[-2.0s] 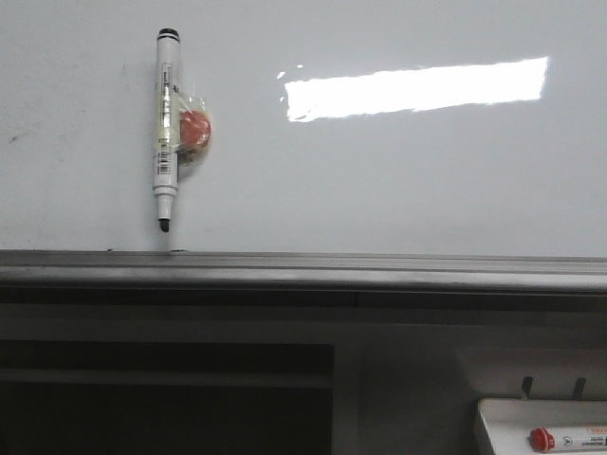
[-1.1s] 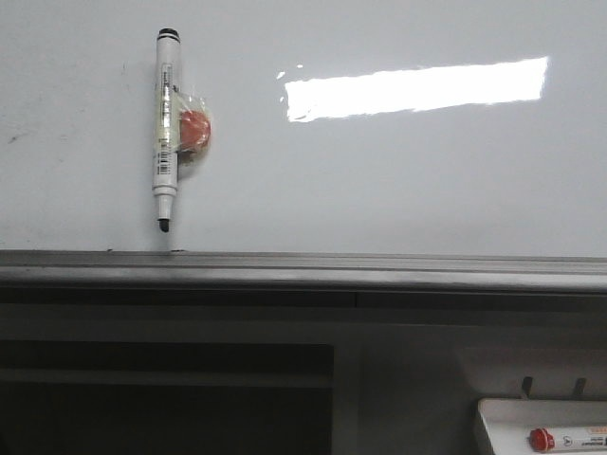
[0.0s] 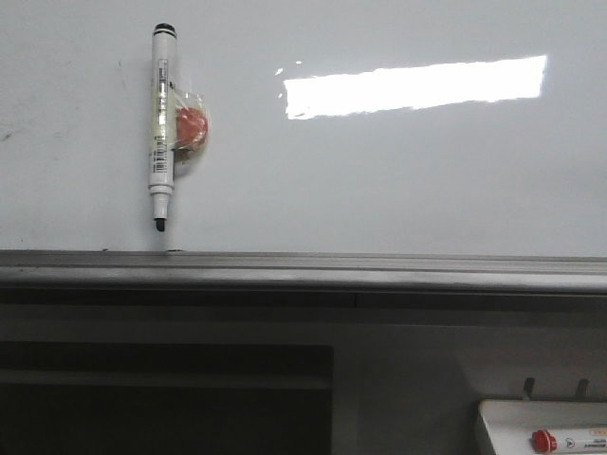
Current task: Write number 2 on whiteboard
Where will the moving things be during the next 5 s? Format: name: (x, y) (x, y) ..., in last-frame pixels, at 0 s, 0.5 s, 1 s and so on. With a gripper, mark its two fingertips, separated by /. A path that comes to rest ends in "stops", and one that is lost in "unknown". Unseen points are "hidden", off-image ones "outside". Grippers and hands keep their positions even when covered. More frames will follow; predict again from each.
black-tipped marker with red magnet: (169, 129) (169, 129) (169, 129) (240, 31) (251, 10) (250, 9) (208, 8) hidden (207, 2) (262, 2) (327, 2)
black robot gripper: outside outside (171, 95)/(114, 116) (255, 60)/(234, 38) (264, 53)/(252, 23) (260, 55)/(249, 24) (250, 24)/(226, 8) outside outside outside outside

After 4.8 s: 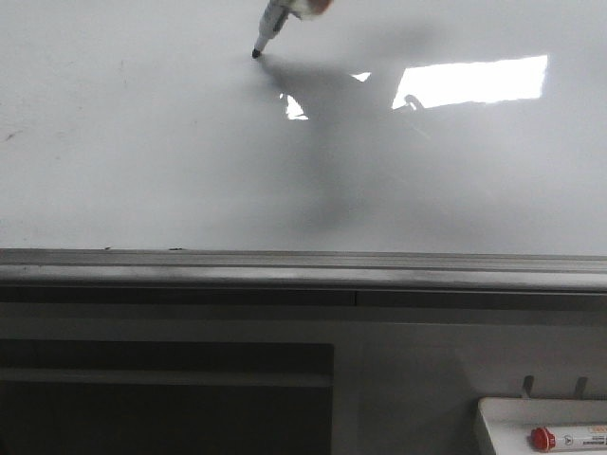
black-tipped marker with red magnet: (288, 2) (383, 2) (417, 27) (335, 87) (406, 63) hidden hidden hidden hidden hidden hidden
black robot gripper: outside outside outside (311, 67)/(339, 51) (383, 40)/(414, 27) outside outside outside outside outside outside

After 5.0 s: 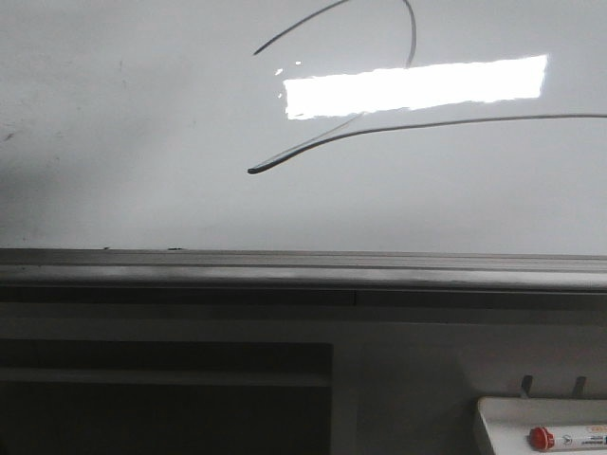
black-tipped marker with red magnet: hidden hidden (93, 13) (104, 45) stops
black robot gripper: outside outside (129, 21)/(101, 27) (154, 9)/(102, 21) outside outside outside outside outside outside outside

